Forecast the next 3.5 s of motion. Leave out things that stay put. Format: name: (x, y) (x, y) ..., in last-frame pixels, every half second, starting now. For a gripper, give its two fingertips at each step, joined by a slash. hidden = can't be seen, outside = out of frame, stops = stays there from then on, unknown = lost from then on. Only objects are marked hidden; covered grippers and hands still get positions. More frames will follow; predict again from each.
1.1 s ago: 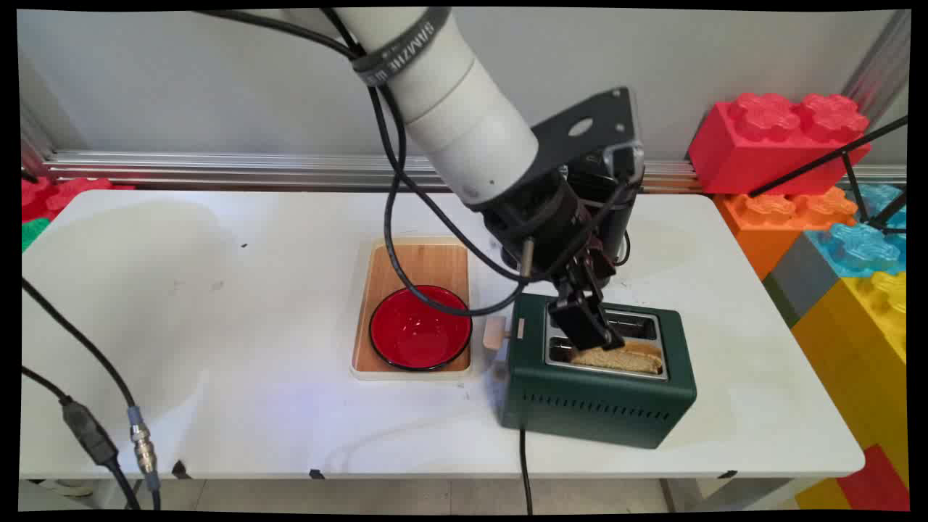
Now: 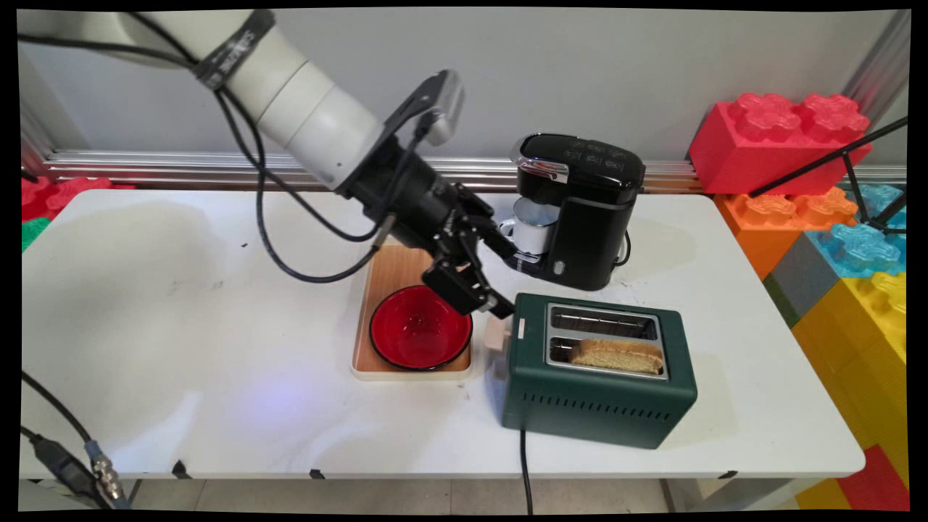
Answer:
black robot gripper: (508, 312)/(513, 255) (477, 318)/(487, 264) (483, 304)/(487, 290) (483, 309)/(488, 302) (491, 317)/(495, 310) (496, 324)/(501, 317) (500, 330)/(504, 323) (500, 339)/(505, 332)

